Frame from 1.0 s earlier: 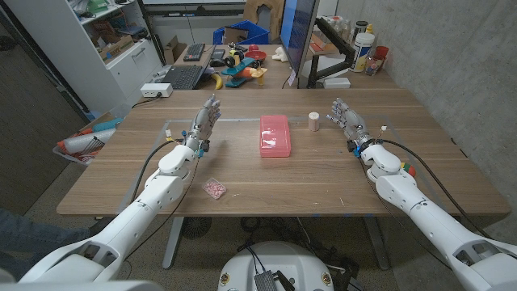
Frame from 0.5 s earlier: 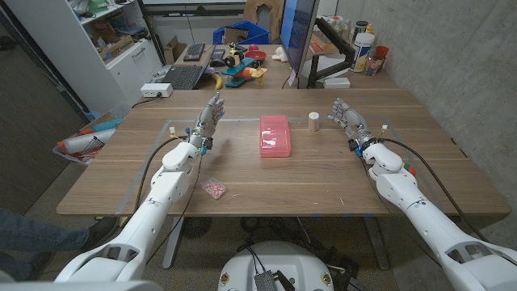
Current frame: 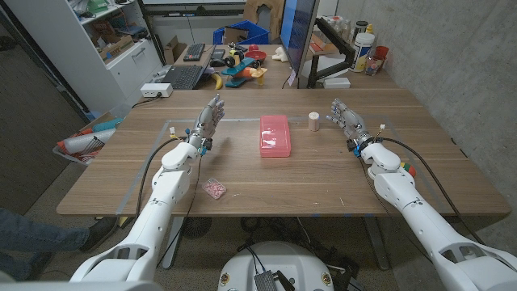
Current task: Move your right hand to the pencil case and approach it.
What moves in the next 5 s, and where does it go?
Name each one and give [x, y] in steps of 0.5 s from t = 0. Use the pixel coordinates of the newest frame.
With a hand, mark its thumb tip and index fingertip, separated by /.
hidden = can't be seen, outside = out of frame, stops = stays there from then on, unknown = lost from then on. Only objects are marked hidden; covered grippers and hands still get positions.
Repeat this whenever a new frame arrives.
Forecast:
right hand: [326, 116]/[336, 99] [324, 113]/[334, 95] [322, 109]/[331, 92] [317, 107]/[325, 91] [313, 106]/[318, 90] [308, 105]/[311, 89] [304, 104]/[306, 89] [300, 101]/[300, 88] [293, 97]/[294, 90] [287, 100]/[288, 92] [282, 102]/[283, 94]

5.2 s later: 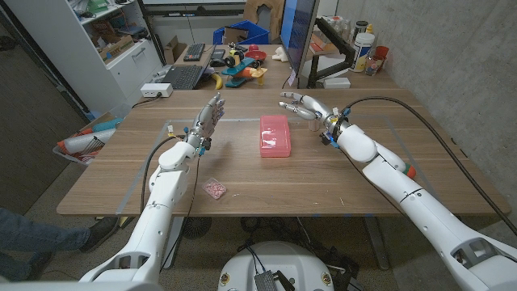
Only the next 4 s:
right hand: [279, 103]/[280, 95] [275, 106]/[277, 96] [271, 110]/[272, 98] [267, 113]/[269, 100] [264, 116]/[267, 103] [263, 118]/[265, 105] [261, 121]/[264, 108] [260, 124]/[262, 111] [259, 127]/[260, 114]

